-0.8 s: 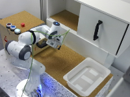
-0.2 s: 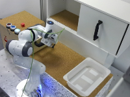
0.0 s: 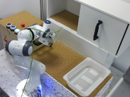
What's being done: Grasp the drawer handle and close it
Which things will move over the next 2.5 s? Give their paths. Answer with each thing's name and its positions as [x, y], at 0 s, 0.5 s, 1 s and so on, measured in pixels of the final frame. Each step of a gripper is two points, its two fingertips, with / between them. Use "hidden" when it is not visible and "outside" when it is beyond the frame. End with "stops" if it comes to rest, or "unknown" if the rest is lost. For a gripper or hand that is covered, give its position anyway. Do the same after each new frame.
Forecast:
wooden drawer with black handle: [36, 39] [33, 37] [32, 36] stops
robot gripper: [40, 42]/[41, 43] [36, 40]/[37, 41] [35, 38]/[36, 39] [35, 34]/[37, 35] [36, 31]/[37, 31] [36, 28]/[38, 28]

